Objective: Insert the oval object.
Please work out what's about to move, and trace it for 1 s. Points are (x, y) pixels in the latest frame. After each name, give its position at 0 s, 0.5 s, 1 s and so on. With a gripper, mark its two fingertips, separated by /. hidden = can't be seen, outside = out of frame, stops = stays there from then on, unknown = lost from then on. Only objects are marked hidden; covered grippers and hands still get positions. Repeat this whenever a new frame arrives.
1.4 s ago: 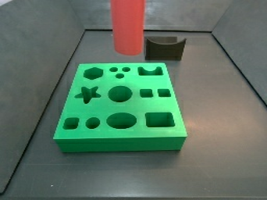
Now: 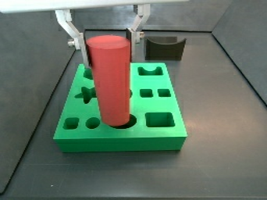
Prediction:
red oval peg: (111, 78) (120, 85) (127, 94)
robot gripper: (89, 67)/(131, 61) (99, 77)/(141, 70) (108, 87)/(149, 79)

